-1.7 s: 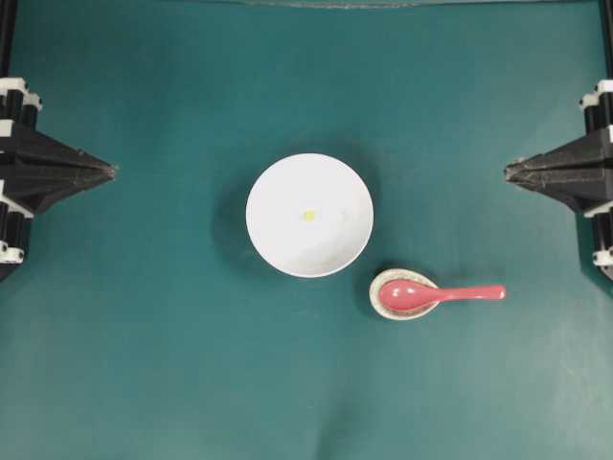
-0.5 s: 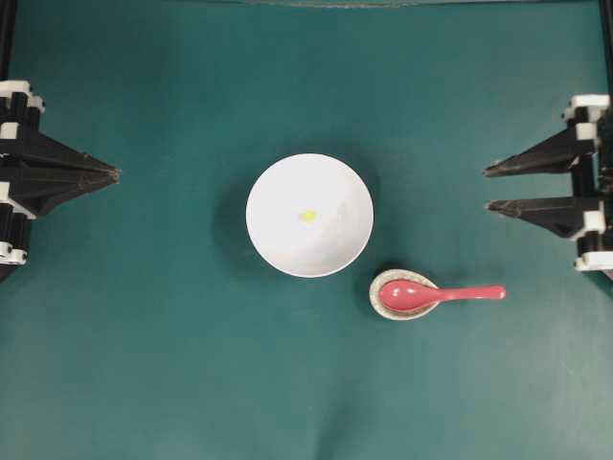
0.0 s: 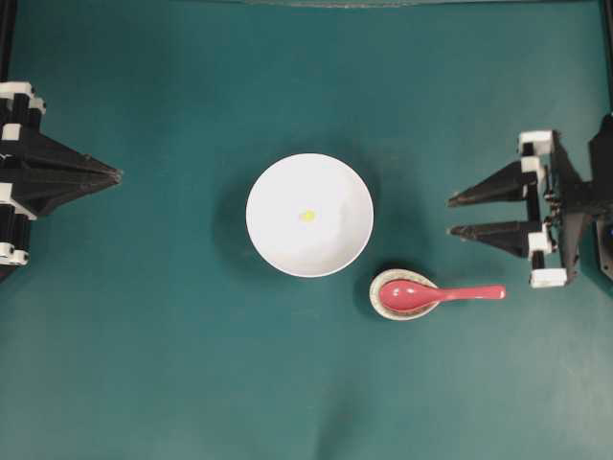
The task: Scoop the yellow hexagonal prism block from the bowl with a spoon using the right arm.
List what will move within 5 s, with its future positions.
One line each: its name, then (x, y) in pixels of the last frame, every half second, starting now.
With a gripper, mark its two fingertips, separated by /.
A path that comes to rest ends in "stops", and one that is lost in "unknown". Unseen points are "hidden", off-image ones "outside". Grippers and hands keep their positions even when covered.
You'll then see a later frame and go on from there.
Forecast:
red spoon: (433, 294) (433, 294) (433, 294) (433, 294) (433, 294) (433, 294) (432, 293) (426, 289) (408, 263) (390, 227) (381, 199)
robot's right gripper: (460, 245)/(456, 190) (456, 287)/(448, 237) (463, 308)/(455, 260) (463, 317)/(456, 269) (462, 317)/(455, 269) (459, 316)/(453, 268) (456, 310)/(453, 278) (453, 304)/(450, 272) (429, 294)/(425, 259) (413, 241)/(414, 207) (402, 210)/(404, 177)

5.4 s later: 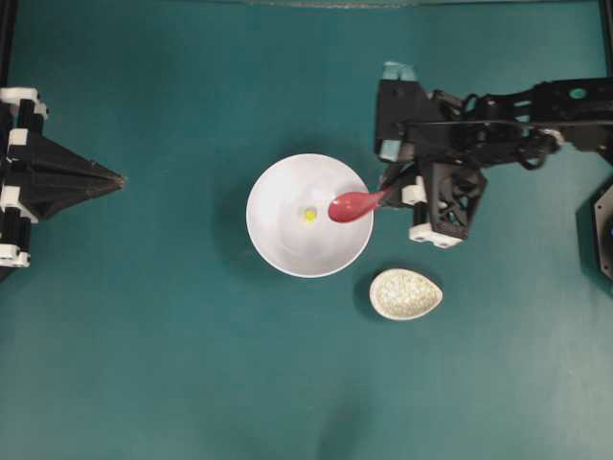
red spoon: (369, 201) (356, 208) (351, 209) (338, 212) (324, 205) (314, 214) (304, 209) (300, 200) (301, 185) (310, 167) (332, 145)
yellow hexagonal block: (309, 216) (309, 216) (309, 216) (299, 218) (283, 218) (270, 223) (265, 215) (266, 202) (263, 187) (270, 168) (295, 144)
robot's right gripper: (384, 212)/(385, 179) (370, 216)/(371, 184) (364, 217)/(366, 186) (350, 220)/(352, 189) (334, 216)/(336, 184) (324, 224)/(327, 192) (316, 219)/(319, 187) (312, 216)/(316, 184) (315, 208)/(318, 174) (337, 181)/(340, 143) (364, 165)/(368, 125)

